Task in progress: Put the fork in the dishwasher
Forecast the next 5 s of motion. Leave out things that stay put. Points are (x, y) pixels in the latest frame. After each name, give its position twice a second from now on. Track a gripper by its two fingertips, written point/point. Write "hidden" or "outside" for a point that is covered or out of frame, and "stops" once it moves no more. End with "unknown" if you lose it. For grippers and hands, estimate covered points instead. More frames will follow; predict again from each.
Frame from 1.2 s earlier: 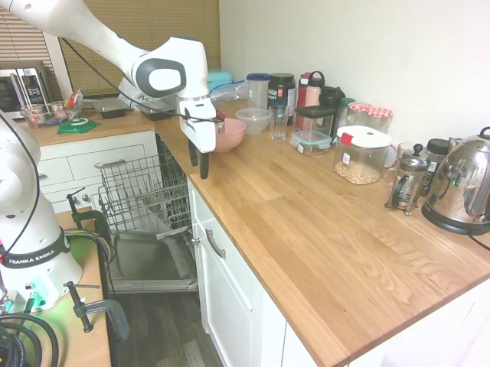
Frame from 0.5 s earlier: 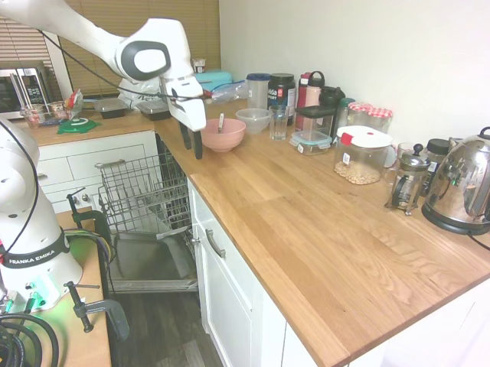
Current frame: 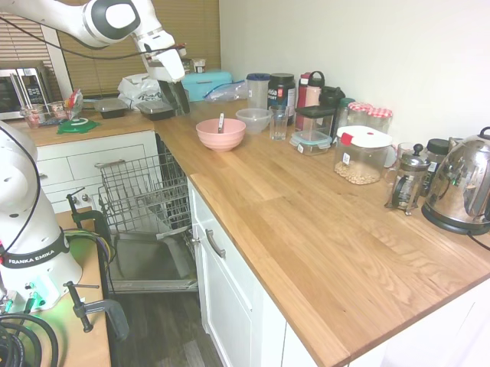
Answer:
silver metal fork: (220, 128) (220, 128) (221, 128) (221, 128) (221, 128) (222, 128) (224, 128) (227, 125) (207, 106) (164, 103) (149, 125)
gripper: (187, 113)/(177, 109) (198, 100)/(187, 100) (206, 113)/(194, 113) (220, 121)/(207, 121) (229, 126)/(215, 125) (232, 133)/(222, 133) (229, 133)/(225, 133) (230, 130)/(227, 130) (218, 112)/(218, 112) (163, 99)/(162, 99) (149, 125)/(149, 125)

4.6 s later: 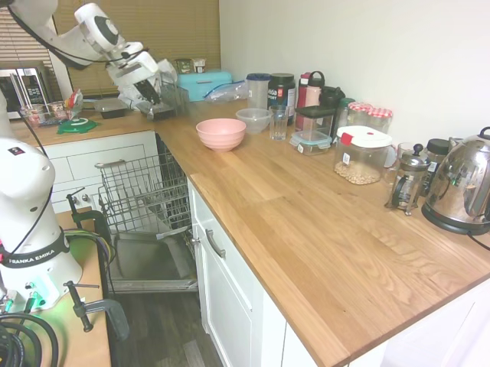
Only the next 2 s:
silver metal fork: (154, 104) (148, 131) (152, 154) (156, 174) (154, 180)
gripper: (155, 102)/(155, 102) (150, 130)/(149, 131) (152, 160)/(152, 160) (158, 178)/(157, 178) (156, 181)/(155, 181)

